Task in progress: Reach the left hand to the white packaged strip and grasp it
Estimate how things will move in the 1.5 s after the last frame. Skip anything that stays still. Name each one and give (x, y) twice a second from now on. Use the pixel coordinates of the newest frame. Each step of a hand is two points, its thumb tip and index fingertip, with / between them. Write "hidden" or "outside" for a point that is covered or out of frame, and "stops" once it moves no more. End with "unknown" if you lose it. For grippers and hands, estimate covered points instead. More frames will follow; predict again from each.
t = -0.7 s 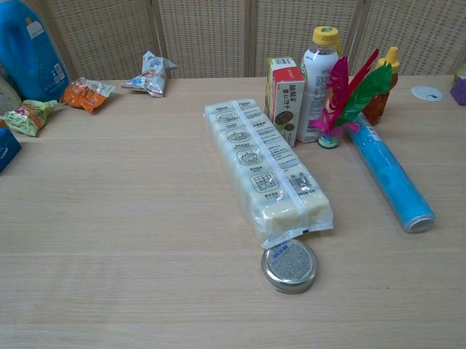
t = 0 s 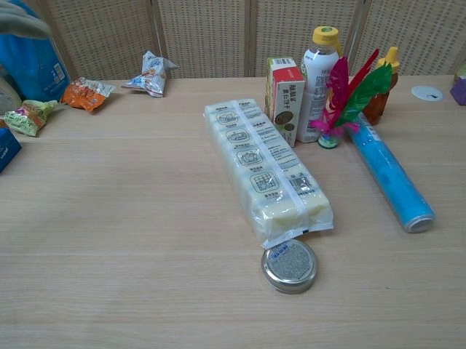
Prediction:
gray five-fingered robot hand: (0, 98)/(49, 34) (141, 169)/(231, 118) (215, 180)/(301, 147) (237, 198)/(301, 171)

